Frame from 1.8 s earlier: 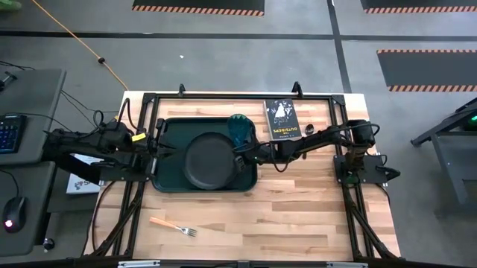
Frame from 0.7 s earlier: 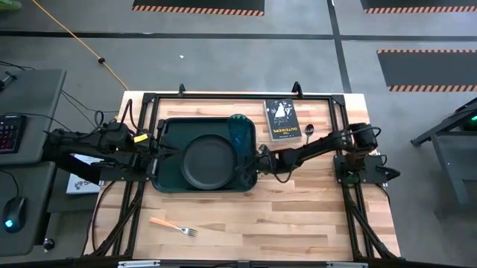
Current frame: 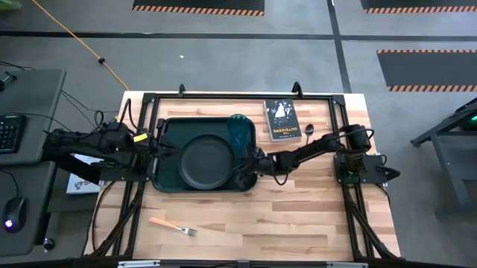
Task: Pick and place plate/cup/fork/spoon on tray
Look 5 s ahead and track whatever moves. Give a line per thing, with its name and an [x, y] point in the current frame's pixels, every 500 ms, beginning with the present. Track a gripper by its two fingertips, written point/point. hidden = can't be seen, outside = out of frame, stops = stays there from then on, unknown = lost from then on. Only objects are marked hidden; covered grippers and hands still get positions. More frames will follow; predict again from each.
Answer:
dark round plate: [206, 162] [204, 161] [201, 159] [201, 159] [198, 155] stops
right gripper: [231, 170]/[236, 177] [225, 168]/[231, 174] [221, 168]/[226, 173] [220, 176]/[224, 181] [218, 170]/[221, 174] [236, 159]/[241, 170] [265, 165]/[268, 179] [297, 148]/[306, 159] [297, 147]/[311, 151] stops

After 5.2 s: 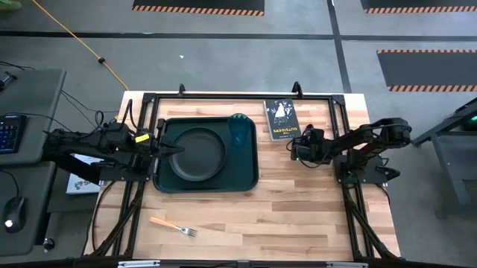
black-handled spoon: [307, 141] [307, 141] [306, 142] [306, 141] [306, 140] [301, 135] [275, 147] [255, 160] [248, 164] stops
right gripper: [300, 147]/[312, 148] [303, 147]/[309, 148] [304, 148]/[307, 149] [303, 148]/[307, 148] [303, 147]/[307, 147] [300, 143]/[304, 142] [276, 155]/[280, 153] [257, 167]/[260, 165] [249, 171]/[252, 170] stops

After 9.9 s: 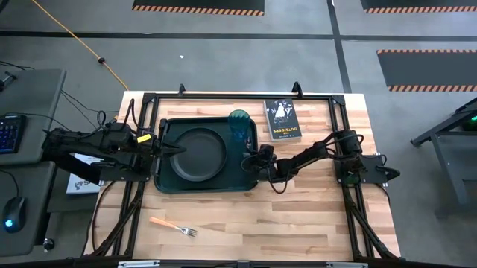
left gripper: [187, 149]/[187, 150] [187, 149]/[187, 150] [187, 149]/[187, 150] [187, 149]/[187, 150] [187, 149]/[187, 151] [189, 152]/[189, 154] [187, 147]/[187, 148] [179, 140]/[179, 141] [180, 144]/[180, 147] [185, 169]/[182, 176] [190, 192]/[182, 205]
right gripper: [247, 163]/[251, 163] [244, 164]/[253, 163] [245, 163]/[258, 162] [260, 161]/[274, 160] [270, 162]/[284, 161] [274, 167]/[288, 165] [281, 166]/[294, 165] [278, 172]/[287, 166] [267, 171]/[272, 162] [266, 167]/[272, 158] [268, 162]/[274, 154]

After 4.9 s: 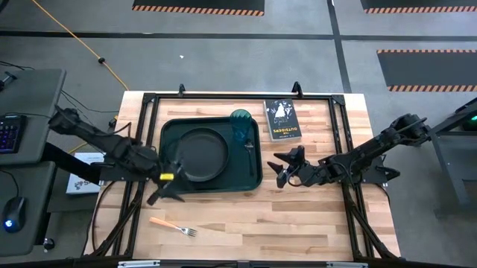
orange-handled fork: [174, 226] [174, 226] [174, 226] [174, 223] [176, 209] hidden [175, 133] [179, 133] [182, 135] [174, 135] [172, 144]
left gripper: [192, 189]/[184, 202] [181, 205]/[173, 218] [171, 219]/[165, 230] [170, 220]/[169, 224] [171, 195]/[171, 198] [169, 151]/[172, 153] [171, 137]/[175, 139] [176, 138]/[180, 139] [179, 140]/[182, 141] [171, 139]/[174, 140] [169, 147]/[173, 148]

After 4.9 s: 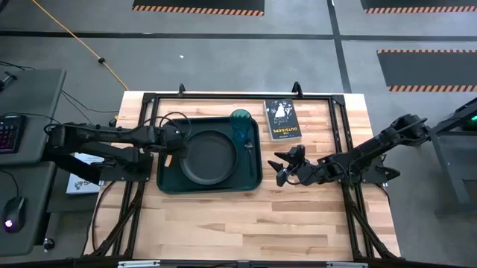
left gripper: [169, 147]/[173, 148] [169, 147]/[175, 148] [169, 145]/[179, 147] [173, 136]/[192, 143] [204, 147]/[203, 157] [198, 147]/[196, 156] [188, 141]/[188, 144] [191, 150]/[191, 151] stops
right gripper: [268, 161]/[274, 153] [267, 162]/[274, 154] [267, 162]/[274, 154] [268, 159]/[275, 151] [269, 156]/[277, 148] [271, 153]/[278, 145] [270, 154]/[277, 147] [269, 159]/[275, 151] [277, 159]/[281, 154] [284, 154]/[284, 153] [291, 152]/[291, 151]

